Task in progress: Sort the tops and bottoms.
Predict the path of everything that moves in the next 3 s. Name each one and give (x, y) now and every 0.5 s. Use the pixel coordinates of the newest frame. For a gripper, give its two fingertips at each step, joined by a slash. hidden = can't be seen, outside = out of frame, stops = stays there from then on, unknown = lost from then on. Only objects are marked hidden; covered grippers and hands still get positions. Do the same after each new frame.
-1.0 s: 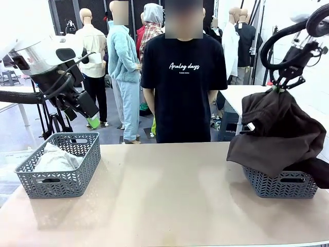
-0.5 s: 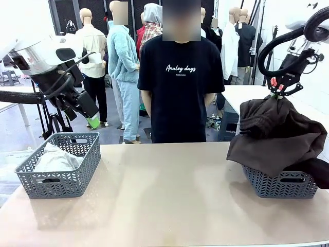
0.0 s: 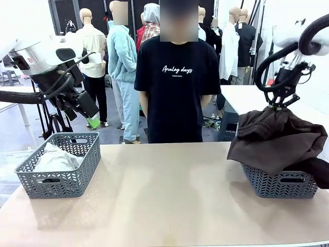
robot's right gripper: (274, 116)/(271, 115) (275, 136)/(272, 136) (276, 140)/(273, 140) (285, 132)/(271, 130) (296, 118)/(271, 115) stops

